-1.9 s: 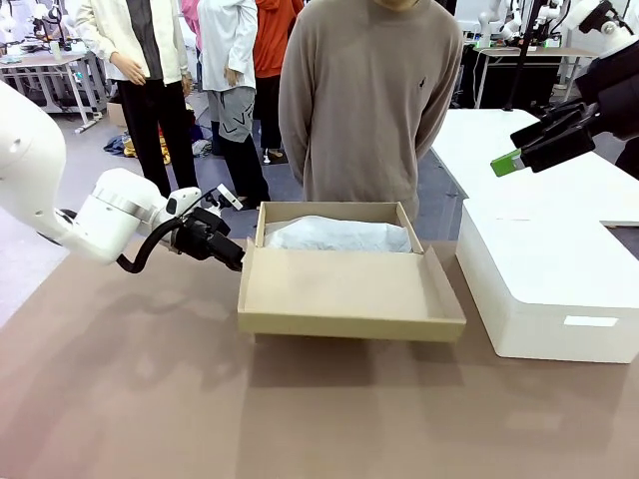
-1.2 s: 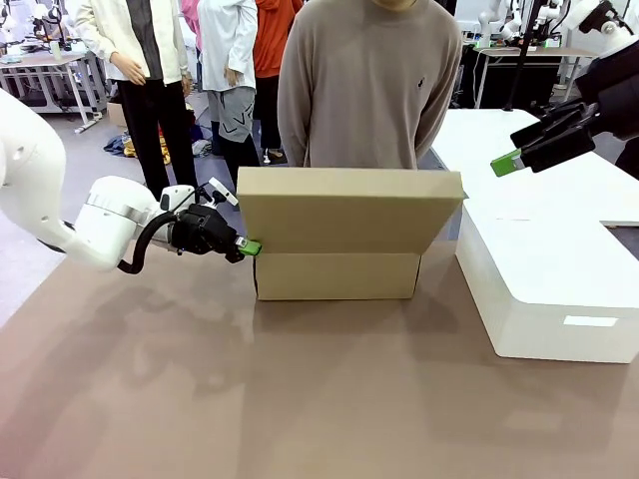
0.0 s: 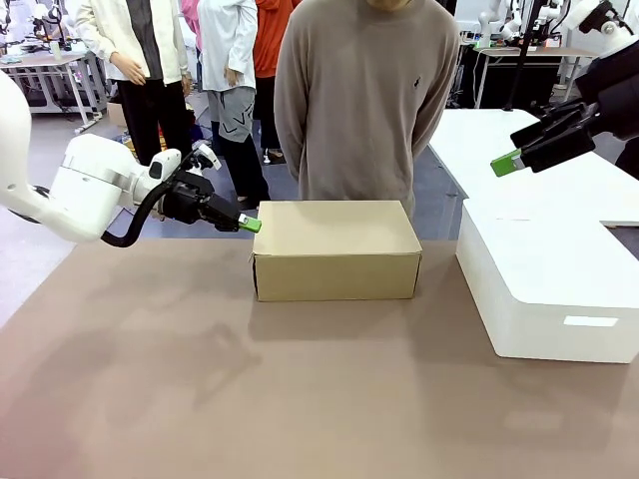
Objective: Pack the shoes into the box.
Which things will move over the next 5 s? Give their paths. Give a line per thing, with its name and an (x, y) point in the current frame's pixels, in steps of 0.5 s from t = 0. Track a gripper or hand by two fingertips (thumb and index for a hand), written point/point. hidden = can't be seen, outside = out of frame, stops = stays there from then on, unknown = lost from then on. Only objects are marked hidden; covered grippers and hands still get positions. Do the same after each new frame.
robot's left gripper: (260, 227)/(260, 227) (260, 227)/(260, 227) (260, 227)/(260, 227) (236, 233)/(234, 236) (209, 230)/(199, 227) (196, 241)/(183, 231) (199, 252)/(185, 238) stops
robot's right gripper: (512, 143)/(494, 168) (512, 143)/(494, 168) (512, 143)/(494, 168) (513, 143)/(494, 168) (509, 143)/(490, 168) (446, 152)/(435, 166) (403, 173)/(402, 174) (402, 174)/(402, 174) (392, 176)/(392, 176) (364, 185)/(364, 185) (349, 204)/(348, 204)

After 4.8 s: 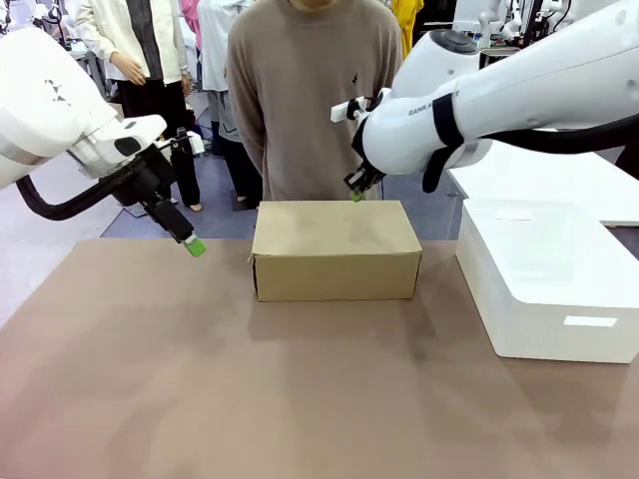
brown cardboard shoebox: (336, 250) (336, 250) (336, 250) (336, 250) (336, 250) (336, 250) (337, 247) (339, 229) (387, 211) (446, 193) (505, 175)
hand on the left: outside outside outside outside outside outside (250, 201)/(243, 211) (265, 186)/(253, 217) (333, 184)/(328, 213) (414, 184)/(419, 207) (495, 184)/(510, 200)
hand on the right: outside outside outside outside outside outside (417, 202)/(430, 221) (400, 191)/(422, 216) (413, 176)/(435, 197) (435, 159)/(454, 173) (456, 143)/(473, 149)
robot's right gripper: (355, 197)/(355, 197) (348, 214)/(347, 214) (350, 222)/(350, 222) (354, 199)/(354, 199) (368, 202)/(367, 202) (396, 202)/(396, 202) (457, 234)/(446, 243) (482, 242)/(460, 266) stops

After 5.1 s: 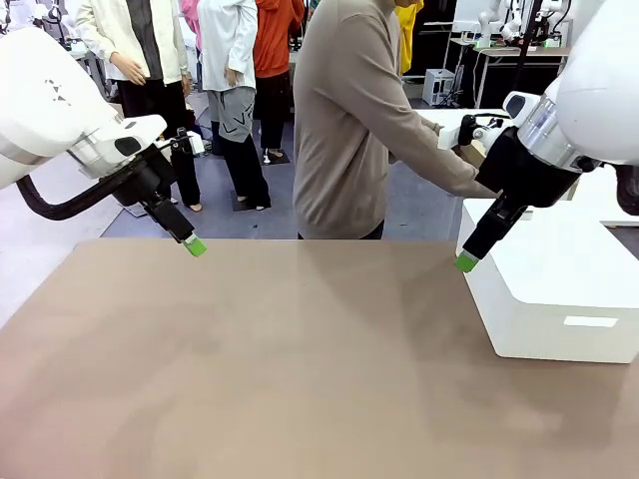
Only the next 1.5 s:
hand on the left: (511, 184)/(528, 199) (388, 221)/(388, 231) (329, 242)/(322, 252) (360, 242)/(354, 253)
hand on the right: (460, 140)/(476, 145) outside outside (422, 175)/(416, 181)

